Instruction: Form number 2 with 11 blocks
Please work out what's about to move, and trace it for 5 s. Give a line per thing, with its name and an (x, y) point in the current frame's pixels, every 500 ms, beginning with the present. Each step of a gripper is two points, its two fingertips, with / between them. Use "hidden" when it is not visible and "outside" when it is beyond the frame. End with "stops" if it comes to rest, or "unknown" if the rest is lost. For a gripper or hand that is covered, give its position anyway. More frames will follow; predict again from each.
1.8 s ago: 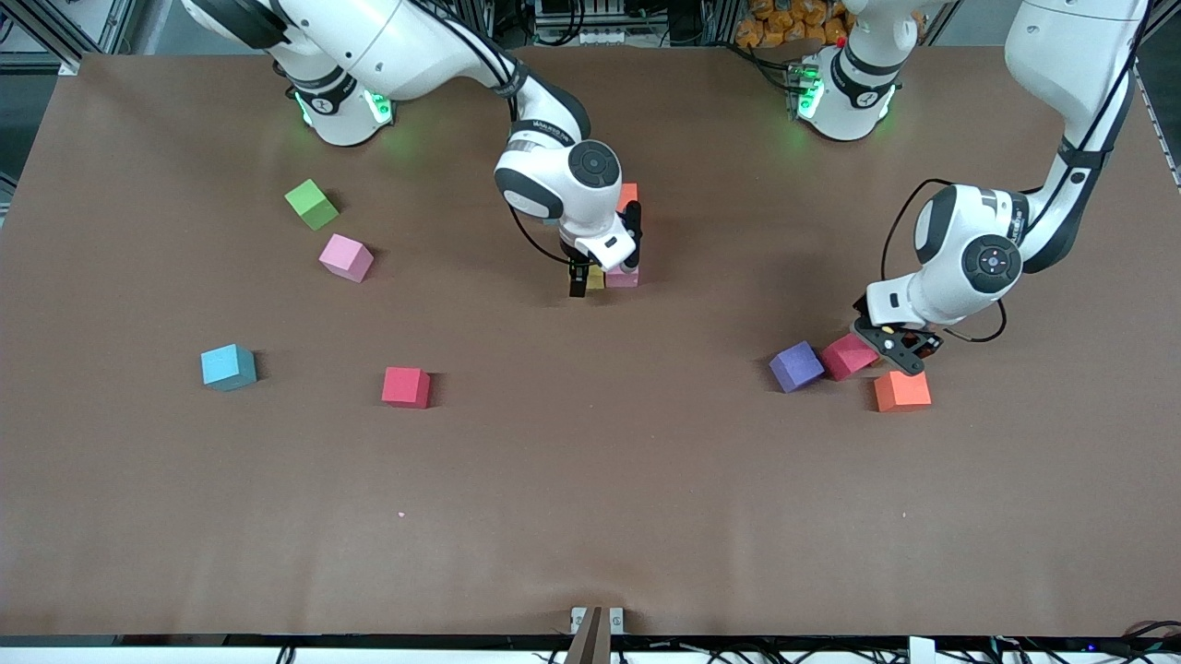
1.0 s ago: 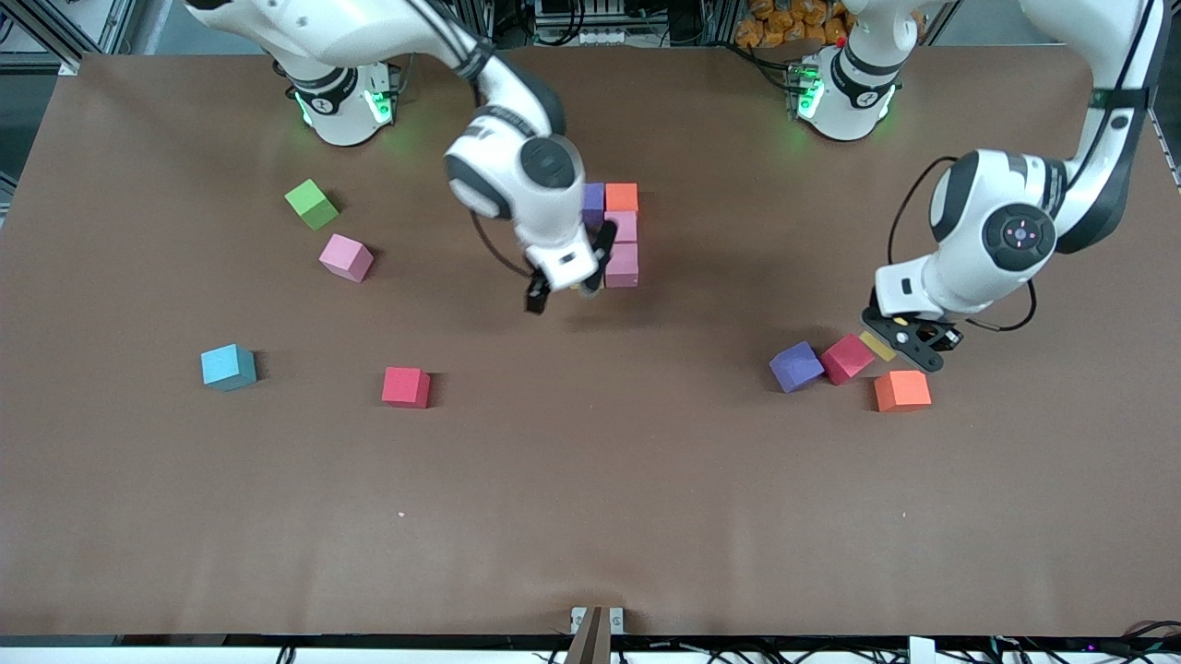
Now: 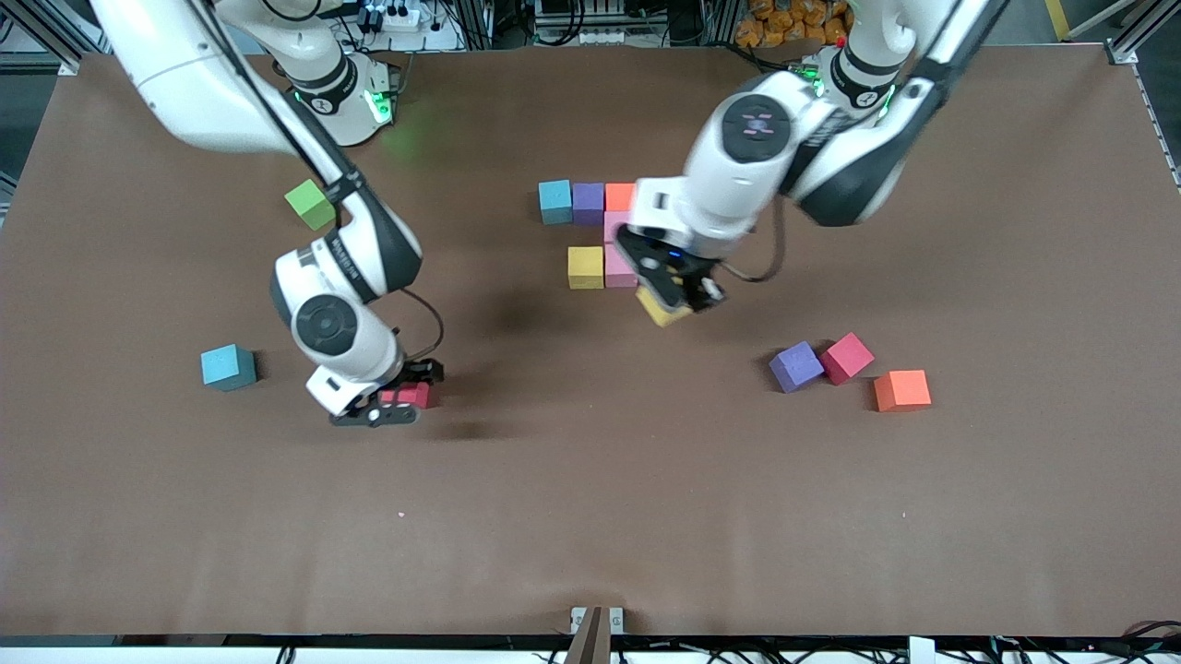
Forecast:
yellow block: (662, 303) (564, 251) (549, 249) (543, 253) (547, 258) (551, 263) (553, 267) stops
red block: (406, 387) (406, 387) (406, 387) (406, 387) (406, 387) (406, 387) (409, 387) (413, 382) (416, 374) (417, 371) (425, 367)
robot's left gripper: (656, 277)/(677, 303) (557, 230)/(573, 255) (543, 231)/(550, 256) (541, 235)/(542, 261) (543, 241)/(543, 266) (550, 249)/(551, 274) (552, 250)/(553, 275) (555, 254)/(556, 278) (557, 257)/(558, 282) (552, 243)/(554, 286) (556, 226)/(559, 271)
robot's right gripper: (376, 383)/(427, 381) (381, 393)/(429, 396) (385, 389)/(432, 392) (384, 388)/(430, 391) (379, 390)/(425, 392) (382, 390)/(425, 391) (393, 391)/(421, 391) (399, 382)/(427, 382) (399, 373)/(427, 373) stops

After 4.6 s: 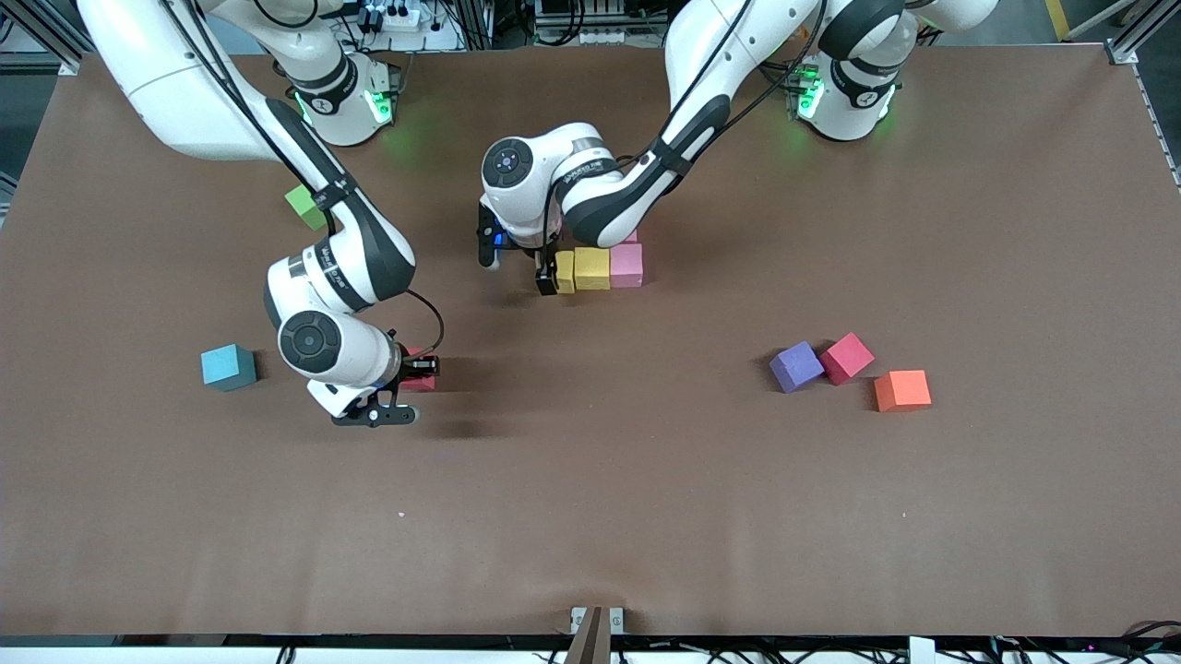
red block: (417, 371) (428, 366) (470, 354) (501, 337) (531, 319) (559, 302) stops
robot's left gripper: (551, 243)/(553, 286) (560, 219)/(563, 265) (638, 216)/(657, 267) (803, 297)/(849, 346) (898, 331)/(953, 375) (846, 355)/(888, 398) (827, 342)/(866, 380) (823, 337)/(860, 374) (836, 346)/(874, 381) stops
robot's right gripper: (399, 372)/(427, 371) (407, 370)/(436, 369) (446, 357)/(474, 355) (525, 318)/(552, 316) (546, 306)/(573, 303) (547, 306)/(573, 303) (547, 305)/(573, 302) (537, 308)/(581, 303) (506, 325)/(557, 322) (406, 355)/(459, 356) (283, 376)/(336, 371)

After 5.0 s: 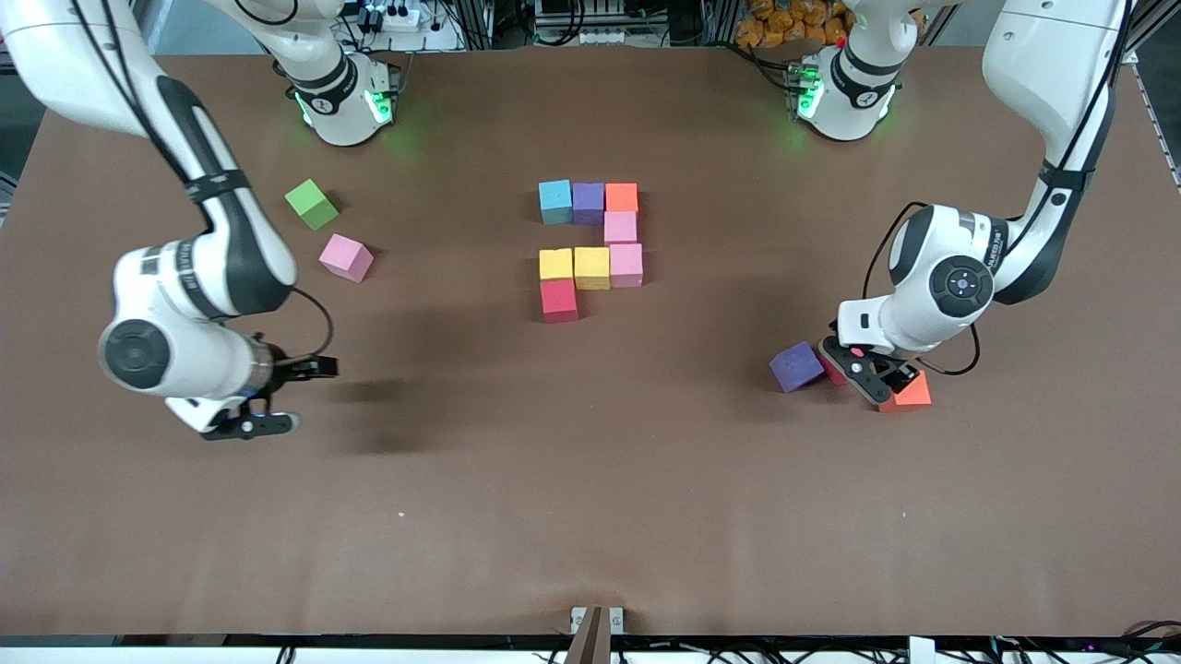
red block: (847, 358) (847, 358) (845, 359) (842, 359) (833, 359) (789, 365) (709, 378) (657, 371) (617, 356) (586, 343) (573, 338)
light blue block: hidden (229, 367) (229, 367) (229, 367) (230, 368) (244, 374) (274, 386) (311, 387) (351, 383) (345, 382) (338, 382)
robot's left gripper: (839, 344)/(877, 381) (834, 340)/(870, 377) (829, 344)/(864, 380) (838, 360)/(860, 384) (830, 348)/(859, 371) (757, 355)/(792, 371) (661, 375)/(696, 381) (613, 376)/(647, 378) (580, 359)/(612, 355) (565, 348)/(595, 346) (553, 349)/(584, 348)
robot's right gripper: (276, 377)/(329, 371) (225, 375)/(275, 359) (206, 368)/(255, 347) (188, 368)/(235, 345) (204, 373)/(248, 351) (215, 374)/(250, 356) (249, 392)/(279, 377) (317, 397)/(347, 382) (359, 386)/(389, 373) (323, 384)/(354, 373) (323, 383)/(354, 372)

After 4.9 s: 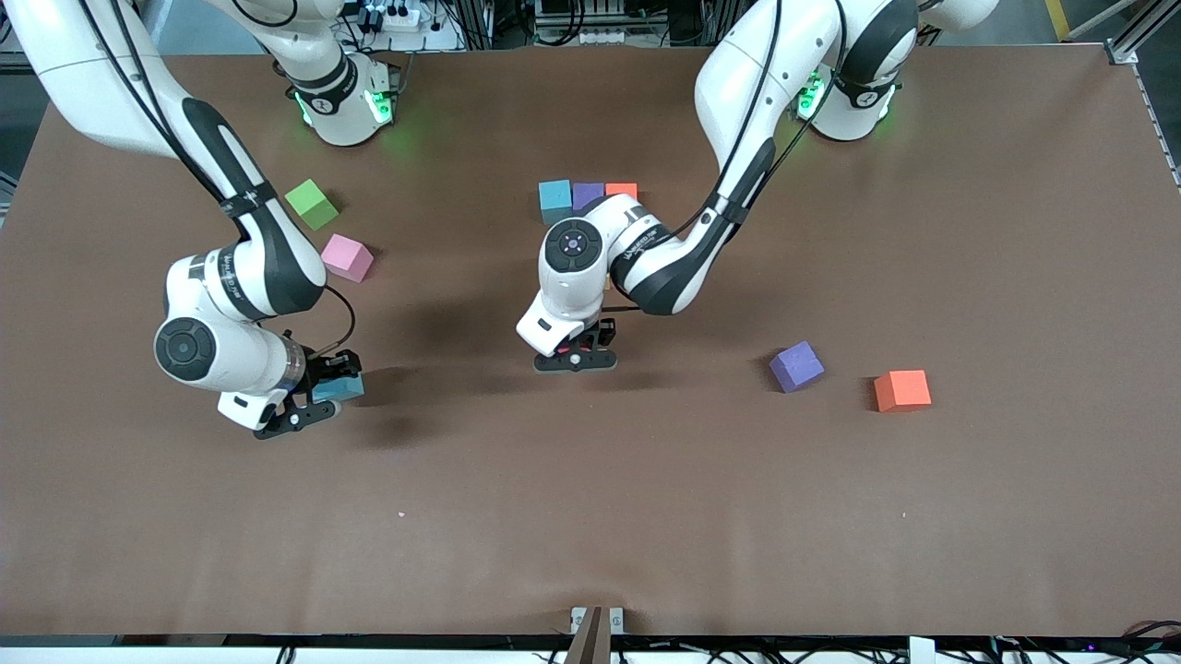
light blue block: (338, 382) (339, 382) (341, 382) (341, 382) (341, 382) (345, 382) (400, 372) (474, 350) (546, 333) (577, 329) (593, 330)
robot's left gripper: (555, 350)/(586, 348) (548, 344)/(579, 343) (545, 343)/(576, 342) (542, 338)/(572, 337) (538, 338)/(578, 337) (524, 335)/(576, 335) (637, 367)/(696, 354) (788, 375)/(843, 361) (892, 371)/(945, 365) (900, 381)/(948, 376) (895, 382)/(941, 376)
robot's right gripper: (322, 383)/(353, 372) (325, 382)/(355, 372) (327, 382)/(357, 371) (327, 382)/(358, 371) (327, 382)/(358, 371) (328, 382)/(358, 371) (380, 370)/(412, 364) (461, 342)/(493, 344) (536, 318)/(566, 330) (576, 306)/(599, 328) (591, 313)/(603, 342)

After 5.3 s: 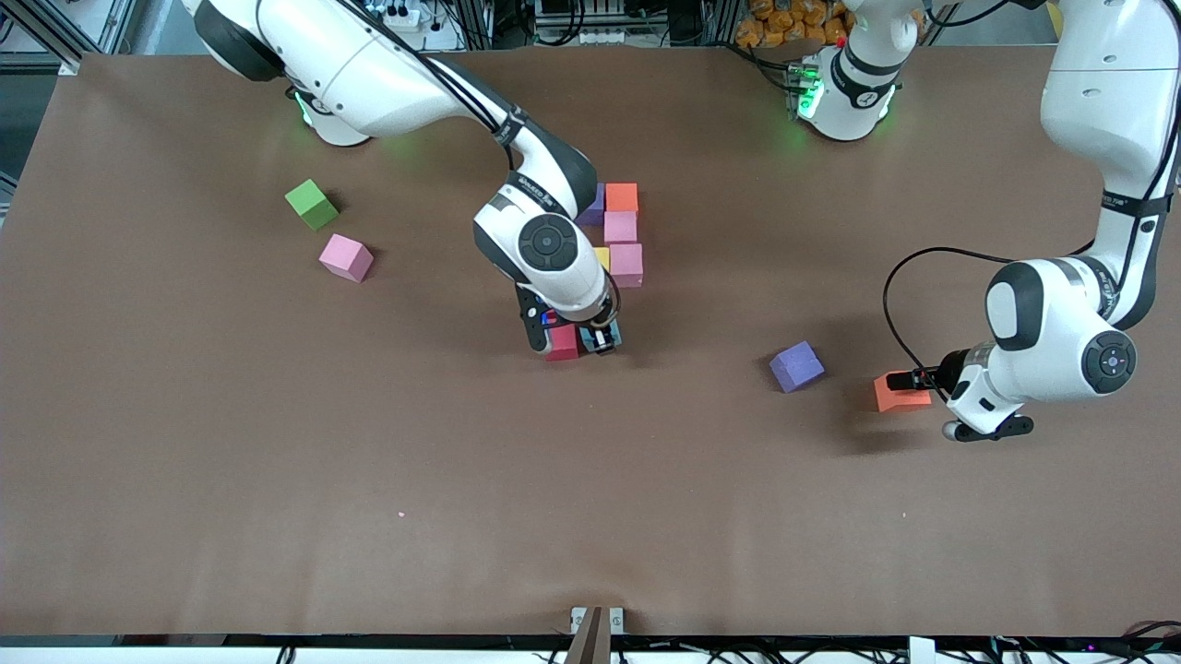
orange block: (902, 391) (902, 391) (901, 391) (898, 394) (898, 393) (881, 382) (814, 364) (744, 352) (681, 350) (652, 350) (638, 344)
robot's left gripper: (891, 383)/(937, 377) (889, 391)/(934, 384) (883, 395)/(928, 389) (884, 398)/(915, 393) (885, 403)/(913, 398) (865, 390)/(895, 379) (809, 382)/(835, 363) (735, 373)/(752, 346) (677, 370)/(684, 340) (652, 368)/(651, 338) (637, 355)/(634, 327)
robot's right gripper: (598, 312)/(607, 342) (600, 313)/(607, 340) (591, 320)/(597, 348) (591, 322)/(598, 350) (591, 325)/(598, 352) (589, 319)/(599, 363) (596, 313)/(607, 358) (584, 318)/(597, 365) (492, 349)/(513, 397) (385, 341)/(421, 384) (378, 312)/(421, 342)

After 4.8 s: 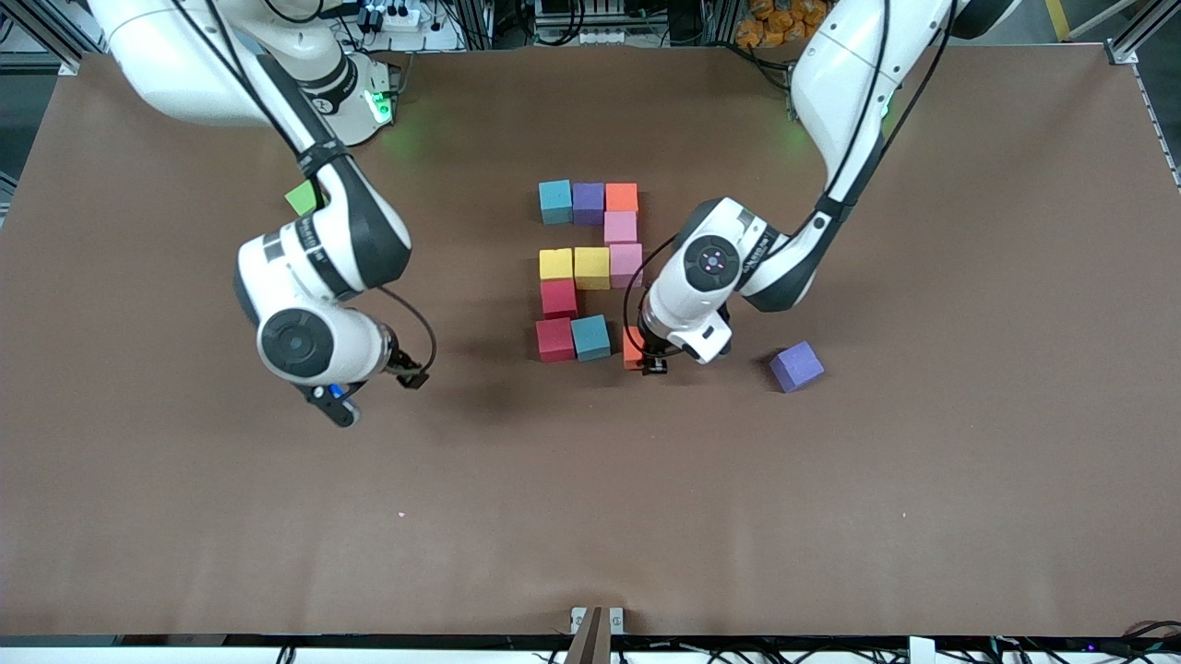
robot's left gripper: (642, 364)/(640, 334) (636, 354)/(634, 326) (632, 355)/(630, 328) (630, 355)/(629, 328) (627, 353)/(626, 326) (625, 359)/(623, 322) (633, 368)/(630, 322) (679, 351)/(697, 304) (803, 352)/(848, 309) (914, 318)/(982, 293) (975, 307)/(1053, 296)
robot's right gripper: (374, 330)/(414, 367) (367, 291)/(412, 316) (334, 304)/(384, 323) (269, 336)/(324, 344) (182, 311)/(247, 310) (128, 282)/(200, 278) (108, 252)/(183, 243) (103, 251)/(180, 241) (97, 253)/(174, 245) stops

